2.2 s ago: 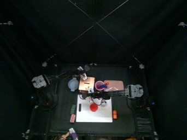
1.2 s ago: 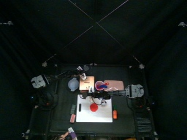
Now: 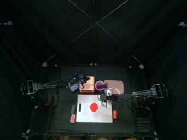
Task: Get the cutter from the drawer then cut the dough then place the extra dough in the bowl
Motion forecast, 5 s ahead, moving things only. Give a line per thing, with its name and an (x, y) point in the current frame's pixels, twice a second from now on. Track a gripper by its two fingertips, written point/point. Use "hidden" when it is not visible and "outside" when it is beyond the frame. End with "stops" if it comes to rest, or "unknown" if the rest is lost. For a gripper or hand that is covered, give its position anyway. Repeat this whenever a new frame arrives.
round metal cutter: (104, 103) (104, 103) (104, 103) (104, 103) hidden hidden hidden hidden hidden (94, 106) (94, 106)
left gripper: (90, 78)/(90, 79) (90, 84)/(90, 85) (91, 90)/(91, 90) (91, 90)/(91, 91) (89, 90)/(89, 91) (89, 90)/(89, 91) (89, 90)/(89, 91) (89, 90)/(89, 91) (89, 92)/(89, 94) (91, 98)/(91, 102) (93, 101)/(92, 106)
right gripper: (103, 97)/(103, 101) (103, 99)/(103, 104) (103, 100)/(103, 106) (103, 101)/(103, 105) (98, 102)/(98, 106) (94, 104)/(95, 108) (94, 104)/(94, 108) (94, 104)/(94, 108) (94, 103)/(95, 109) (99, 103)/(100, 107) (98, 103)/(99, 108)

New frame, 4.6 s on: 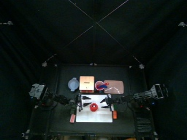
left gripper: (91, 99)/(91, 103) (93, 102)/(92, 107) (93, 104)/(92, 109) (93, 105)/(92, 110) (93, 105)/(92, 109) (93, 106)/(92, 108) (93, 106)/(92, 108) (93, 106)/(92, 108) (93, 108)/(93, 110) (92, 107)/(92, 109) (92, 106)/(92, 108)
right gripper: (100, 103)/(101, 107) (98, 103)/(98, 108) (96, 104)/(97, 108) (95, 104)/(96, 108) (95, 104)/(96, 108) (95, 105)/(96, 108) (95, 106)/(95, 107) stops

